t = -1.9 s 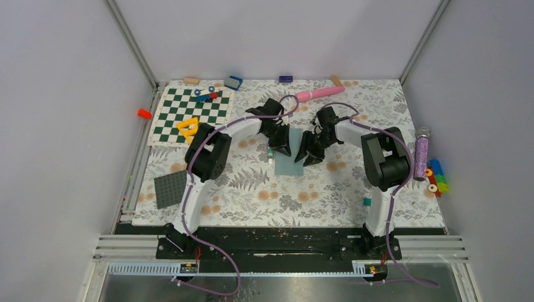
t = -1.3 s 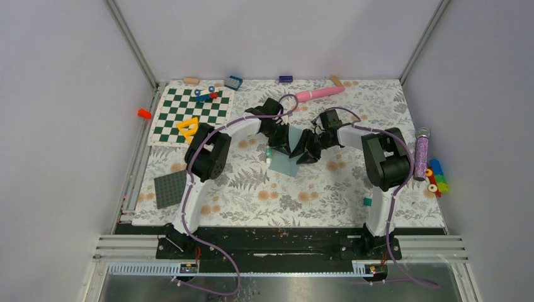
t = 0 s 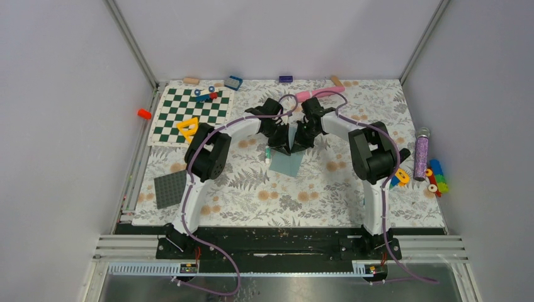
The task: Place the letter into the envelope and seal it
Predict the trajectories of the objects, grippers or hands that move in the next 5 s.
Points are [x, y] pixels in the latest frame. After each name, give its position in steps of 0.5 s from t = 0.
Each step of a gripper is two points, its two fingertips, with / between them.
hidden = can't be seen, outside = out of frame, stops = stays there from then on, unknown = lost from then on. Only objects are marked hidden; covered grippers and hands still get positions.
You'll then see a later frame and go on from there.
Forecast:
robot's right gripper: [292, 152]/[292, 152] [292, 152]/[292, 152] [292, 152]/[292, 152] [292, 152]/[292, 152] [297, 147]/[297, 147] [295, 149]/[295, 149] [295, 158]/[295, 158] [308, 149]/[308, 149] [315, 135]/[315, 135] [303, 143]/[303, 143] [292, 150]/[292, 150]

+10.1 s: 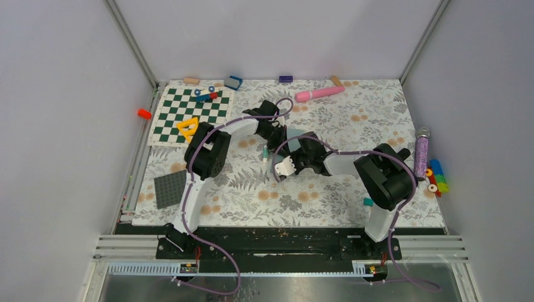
robot's left gripper: [291, 157]/[291, 157] [284, 152]/[284, 152] [288, 152]/[289, 152] [289, 154]/[289, 154] [289, 154]/[289, 154] [289, 154]/[289, 154] [289, 154]/[289, 154] [287, 138]/[300, 134] [273, 155]/[287, 156] [269, 162]/[285, 166] [268, 159]/[283, 163]
robot's right gripper: [293, 154]/[293, 154] [293, 153]/[293, 153] [293, 153]/[293, 153] [293, 153]/[293, 153] [293, 158]/[293, 158] [291, 159]/[291, 159] [297, 167]/[297, 167] [297, 155]/[296, 149] [302, 173]/[301, 157] [306, 167]/[307, 150] [307, 168]/[309, 151]

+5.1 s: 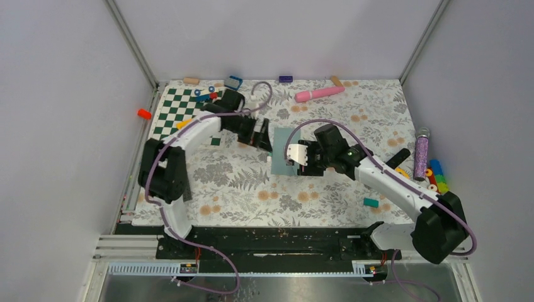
green and white glue stick: [270, 154] [270, 154] [270, 154] [270, 154] [270, 154] [267, 153] [268, 144] [283, 174] [282, 176] [282, 164] [283, 163]
robot's left gripper: [258, 146]/[272, 150] [221, 146]/[236, 149] [227, 144]/[245, 147] [256, 139]/[276, 148] [259, 148]/[273, 154] [267, 152]/[269, 153] [272, 136]/[274, 137] [284, 177]/[285, 178] [283, 176]/[284, 178] [285, 161]/[286, 163] [285, 162]/[287, 164]
robot's right gripper: [307, 168]/[307, 151] [293, 132]/[286, 121] [291, 124]/[285, 112] [335, 135]/[339, 120] [331, 142]/[338, 128] [327, 145]/[333, 131] [314, 154]/[317, 138] [308, 177]/[305, 159] [298, 169]/[297, 156] [289, 159]/[291, 159] [290, 153]/[292, 154]

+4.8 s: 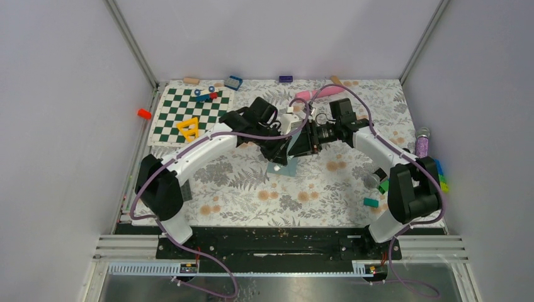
green and white glue stick: [283, 163] [283, 164] [283, 165] [284, 166] [285, 167] [285, 167] [285, 172] [285, 177] [282, 165] stops
robot's left gripper: [285, 161]/[287, 163] [285, 162]/[286, 165] [285, 164]/[286, 166] [286, 165]/[288, 167] [286, 165]/[287, 167] [286, 165]/[287, 168] [289, 172]/[290, 174] [288, 178]/[288, 180] [284, 162]/[285, 165] stops
robot's right gripper: [288, 153]/[292, 155] [291, 155]/[293, 155] [290, 156]/[294, 156] [289, 156]/[292, 156] [290, 157]/[293, 157] [290, 159]/[292, 159] [296, 165]/[296, 161] [300, 171]/[300, 161] [292, 158]/[297, 157] [288, 153]/[292, 155] [288, 155]/[291, 157]

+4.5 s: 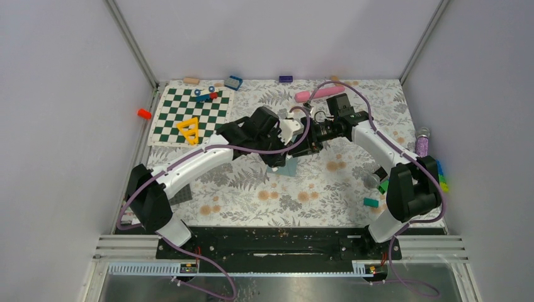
green and white glue stick: [282, 164] [282, 165] [283, 166] [287, 179] [288, 189] [286, 178] [283, 163] hidden hidden [285, 166] [289, 175]
robot's left gripper: [283, 161]/[284, 164] [283, 162]/[285, 165] [284, 165]/[285, 167] [291, 178]/[292, 180] [290, 192]/[290, 193] [289, 177]/[290, 179] [284, 161]/[286, 163] [283, 159]/[285, 161] [284, 159]/[286, 162] [284, 162]/[286, 165] [292, 173]/[293, 176]
robot's right gripper: [288, 153]/[293, 155] [288, 155]/[291, 157] [289, 157]/[291, 158] [297, 169]/[297, 168] [302, 180]/[300, 174] [300, 164]/[301, 158] [292, 152]/[294, 155] [291, 151]/[293, 155] [290, 153]/[292, 156] [291, 156]/[292, 157] [296, 164]/[297, 164]

